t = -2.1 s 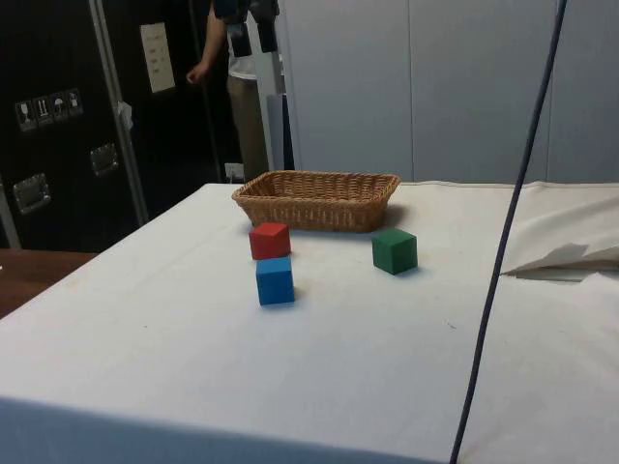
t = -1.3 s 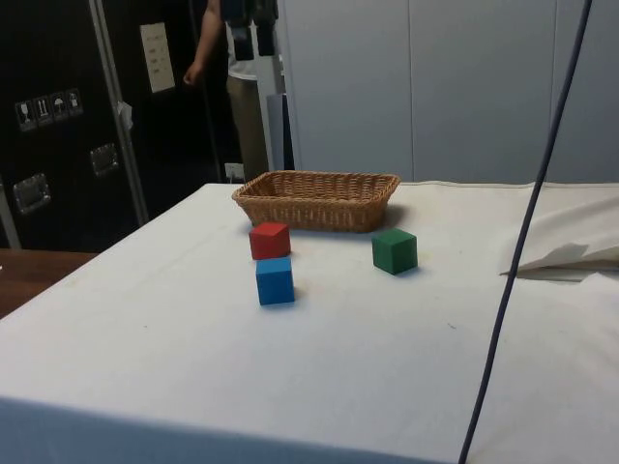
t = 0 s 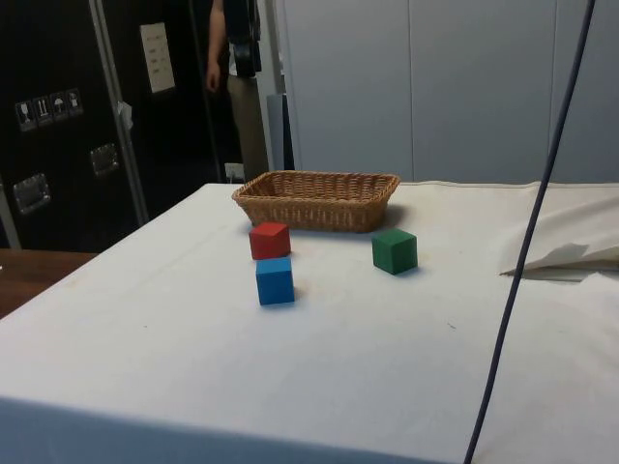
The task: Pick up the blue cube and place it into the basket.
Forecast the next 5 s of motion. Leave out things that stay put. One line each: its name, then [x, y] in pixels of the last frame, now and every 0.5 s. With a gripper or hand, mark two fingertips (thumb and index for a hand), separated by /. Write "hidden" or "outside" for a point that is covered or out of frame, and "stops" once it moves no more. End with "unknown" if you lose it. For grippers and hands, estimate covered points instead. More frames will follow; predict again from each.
robot gripper: [246, 76]/[253, 71] [252, 98]/[259, 90] [259, 128]/[265, 115] [261, 160]/[267, 141] [259, 184]/[265, 162] [258, 197]/[264, 175] [255, 217]/[262, 194] [257, 247]/[265, 220] [264, 270]/[269, 241] [270, 292]/[273, 260] [274, 306]/[276, 274]
human hand: [217, 89]/[213, 93] [221, 88]/[218, 92] [212, 89]/[207, 93] [201, 87]/[195, 91] [191, 82]/[185, 85] [202, 81]/[196, 84] outside outside outside [218, 90]/[214, 95] [218, 91]/[214, 97]

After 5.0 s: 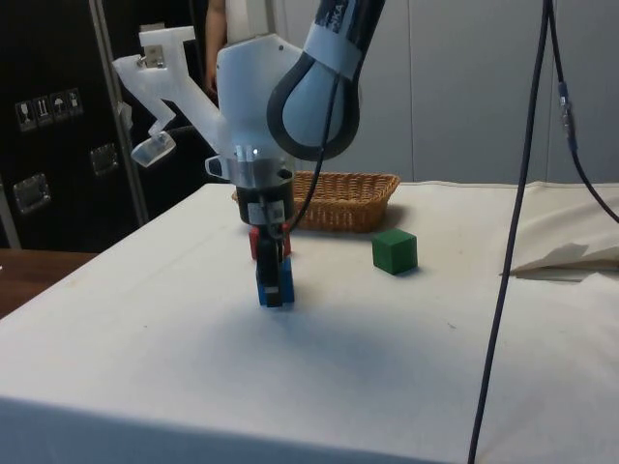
blue cube: [275, 281] [275, 281] [275, 284] [268, 266] [261, 233] [254, 204] [246, 178] [246, 172] [251, 167] [264, 167] [275, 163]
robot gripper: [274, 306]/[276, 274] [274, 306]/[276, 275] [275, 306]/[276, 284] [269, 289]/[270, 267] [262, 255]/[264, 235] [254, 225]/[257, 208] [245, 199]/[250, 184] [244, 193]/[251, 179] [249, 187]/[256, 174] [262, 186]/[269, 173] [273, 182]/[281, 170]

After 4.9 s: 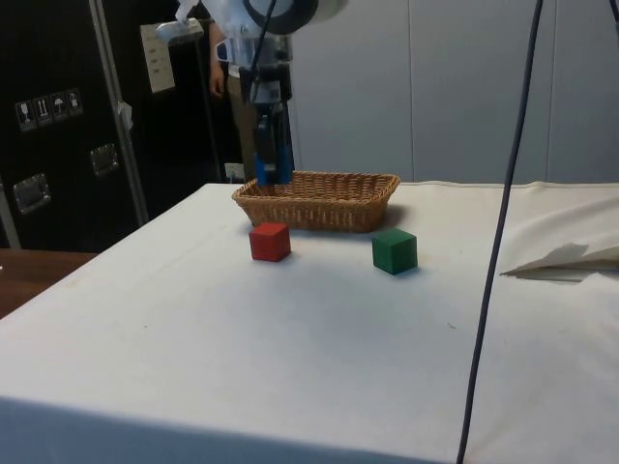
blue cube: [274, 164] [280, 159] [289, 154] [298, 152] [308, 150] [316, 151] [318, 162] [320, 177] [320, 194] stops
robot gripper: [272, 184]/[280, 171] [278, 177]/[286, 165] [285, 172]/[296, 161] [294, 170]/[306, 159] [303, 167]/[315, 158] [310, 167]/[325, 159] [311, 179]/[327, 170] [312, 193]/[329, 184] [309, 196]/[333, 183] [306, 192]/[332, 179] [293, 163]/[322, 151]

